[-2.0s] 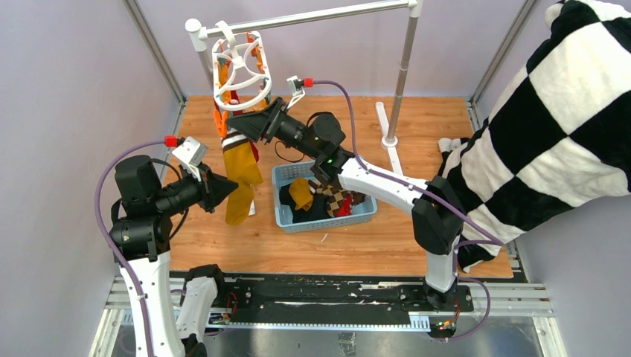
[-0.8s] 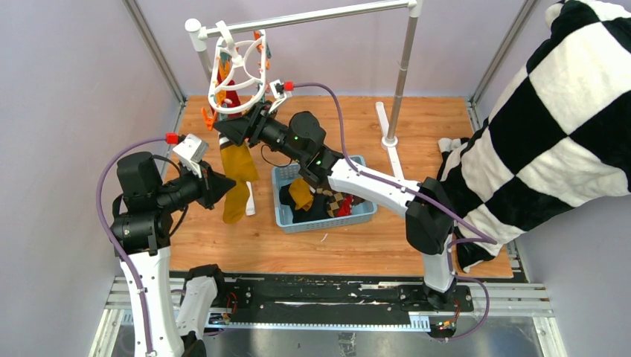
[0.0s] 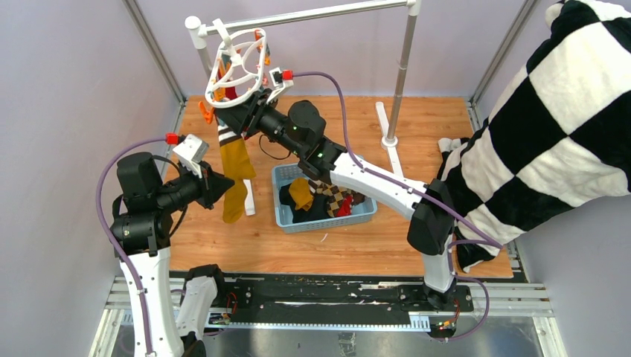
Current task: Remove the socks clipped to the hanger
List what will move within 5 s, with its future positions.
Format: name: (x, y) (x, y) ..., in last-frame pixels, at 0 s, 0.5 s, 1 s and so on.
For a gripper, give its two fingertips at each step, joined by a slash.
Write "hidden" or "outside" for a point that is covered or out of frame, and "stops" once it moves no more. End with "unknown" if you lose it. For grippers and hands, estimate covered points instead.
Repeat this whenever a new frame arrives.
mustard sock with striped cuff: (235, 170) (235, 175) (235, 198) (236, 198) (237, 198) (304, 184) (316, 184) (314, 189) (321, 190) stops
red sock: (234, 118) (234, 121) (233, 129) (232, 128) (232, 126) (236, 126) (235, 126) (234, 127) (234, 126) (234, 126) (248, 132)
red sock with white bear: (229, 94) (228, 93) (228, 97) (230, 99) (232, 102) stops
left gripper: (235, 181)/(235, 184) (234, 182)/(234, 185) (233, 185)/(233, 188) (235, 184)/(235, 187) (240, 184)/(233, 188) (243, 184)/(221, 165) (233, 182)/(212, 157) (229, 178)/(206, 151) (225, 174)/(199, 146) (222, 171)/(193, 143) (222, 169)/(190, 143)
right gripper: (215, 109)/(217, 114) (216, 111)/(219, 115) (224, 132)/(227, 136) (235, 158)/(237, 162) (245, 183)/(246, 186) (309, 173)/(310, 176) (342, 168)/(343, 176) (328, 177)/(329, 187) (294, 151)/(307, 164) (260, 138)/(269, 146) (254, 139)/(255, 142)

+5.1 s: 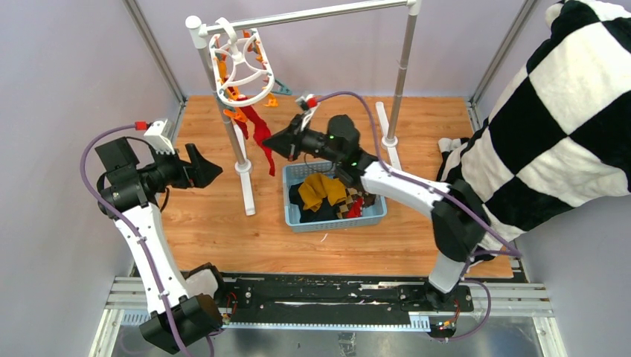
red sock: (260, 135) (323, 103) (345, 97) (310, 122) (291, 135) (285, 139) (284, 140) (280, 139) (279, 141) (275, 143) (273, 143)
red sock with white bear: (237, 107) (263, 118) (280, 122) (267, 110) (261, 94) (267, 95) (270, 105) (256, 109) stops
white oval clip hanger: (243, 66) (272, 61) (286, 56) (287, 58) (290, 61) (288, 60) (287, 59) (286, 61) stops
left gripper: (223, 170)/(191, 144) (226, 172)/(193, 148) (232, 175)/(199, 151) (246, 180)/(213, 152) (265, 176)/(243, 153) (277, 166)/(267, 154) (279, 157)/(277, 155) (277, 153)/(277, 151) (276, 155)/(276, 153) (274, 158)/(274, 155) (271, 158)/(271, 156)
right gripper: (263, 142)/(264, 145) (330, 106)/(331, 109) (353, 100)/(354, 103) (314, 130)/(315, 133) (294, 145)/(295, 147) (287, 151)/(288, 154) (285, 154)/(285, 157) (295, 142)/(290, 151) (301, 117)/(293, 123) (289, 110)/(286, 117) (283, 101)/(282, 107)

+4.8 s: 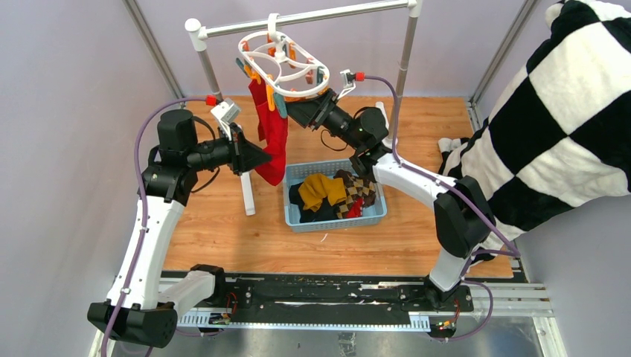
red sock: (273, 143) (271, 142) (270, 143) (270, 143) (270, 142) (269, 141) (270, 141) (269, 142) (265, 160) (260, 178) (263, 178)
left gripper: (272, 158)/(272, 156) (270, 158)/(270, 156) (269, 157)/(269, 154) (270, 156)/(270, 153) (270, 156)/(270, 153) (270, 156)/(270, 153) (271, 155)/(271, 153) (268, 156)/(268, 154) (264, 167)/(264, 164) (262, 173)/(262, 170) (264, 174)/(264, 171)
right gripper: (285, 102)/(284, 107) (278, 100)/(278, 105) (275, 100)/(276, 105) (273, 97)/(273, 102) (274, 97)/(274, 102) (273, 97)/(274, 102) (273, 96)/(274, 101) (273, 94)/(274, 99) (278, 96)/(279, 103) (291, 116)/(290, 122) (292, 156)/(283, 175)

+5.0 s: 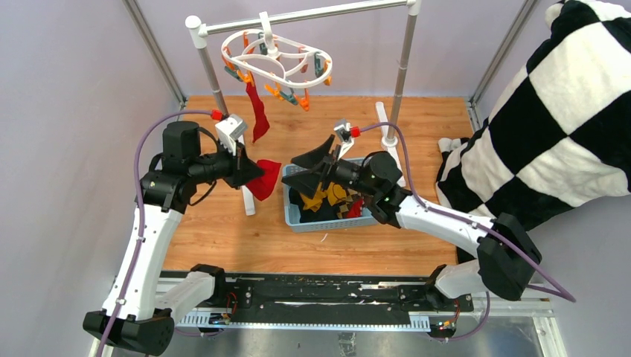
red sock: (263, 178) (267, 186) (284, 181) (295, 189) (306, 197) (317, 204) stops
red sock with white bear: (257, 112) (255, 109) (259, 122) (259, 119) (258, 116) (258, 113) (256, 118) (254, 113) (263, 134) (264, 145) (262, 151)
left gripper: (264, 174)/(264, 171) (268, 180)/(268, 177) (272, 188)/(249, 166) (259, 177)/(236, 152) (246, 165)/(223, 138) (233, 152)/(210, 125) (230, 156)/(207, 124) (231, 159)/(207, 128) (242, 165)/(214, 133) (259, 178)/(230, 146) (258, 177)/(255, 171)
right gripper: (292, 160)/(282, 179) (279, 172)/(275, 187) (291, 172)/(291, 175) (296, 176)/(300, 186) (300, 180)/(308, 198) (303, 177)/(312, 204) (264, 143)/(276, 165) (248, 118)/(254, 125) (254, 138)/(255, 141) (253, 153)/(254, 156) (255, 153)/(256, 156)

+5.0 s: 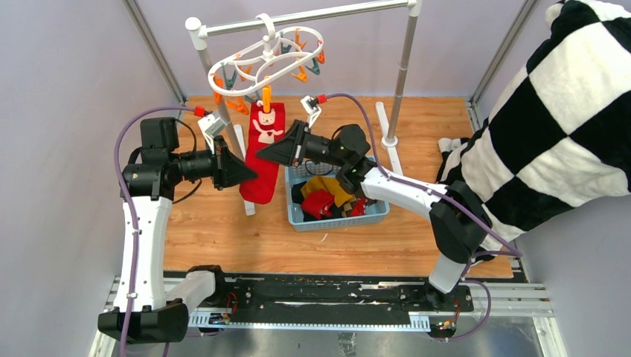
red sock with white bear: (262, 152) (260, 152) (260, 153) (259, 165) (255, 188) (250, 192) (252, 191) (296, 189) (313, 193) stops
left gripper: (258, 177)/(257, 174) (258, 179)/(258, 177) (258, 181)/(258, 179) (258, 182)/(258, 180) (256, 182)/(256, 180) (255, 183)/(255, 181) (254, 183)/(254, 181) (257, 186)/(240, 162) (254, 189)/(234, 157) (248, 192)/(232, 160) (248, 192)/(235, 162)
right gripper: (255, 153)/(256, 156) (259, 126)/(258, 131) (253, 103)/(252, 108) (253, 92)/(254, 97) (259, 103)/(259, 110) (270, 142)/(269, 156) (265, 176)/(261, 186) (299, 178)/(299, 183) (314, 177)/(314, 186) (318, 165)/(315, 186) (341, 155)/(337, 181)

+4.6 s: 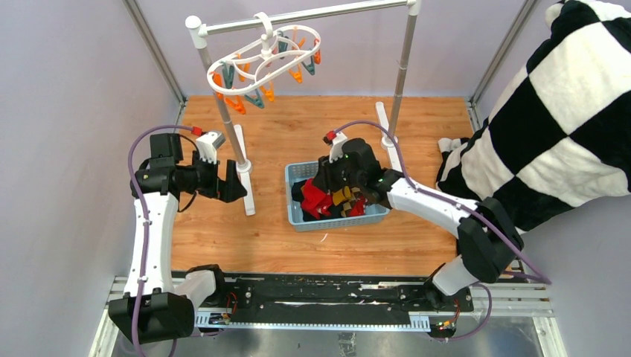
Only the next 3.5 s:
left gripper: (246, 193)/(232, 161) (248, 192)/(237, 163) (249, 190)/(241, 165) (253, 186)/(247, 165) (248, 197)/(245, 174) stops
right gripper: (318, 162)/(315, 186) (349, 153)/(345, 179) (380, 144)/(375, 171) (423, 156)/(416, 183) (426, 164)/(419, 190) (421, 168)/(416, 193) (415, 170)/(412, 195) (412, 173)/(410, 197)

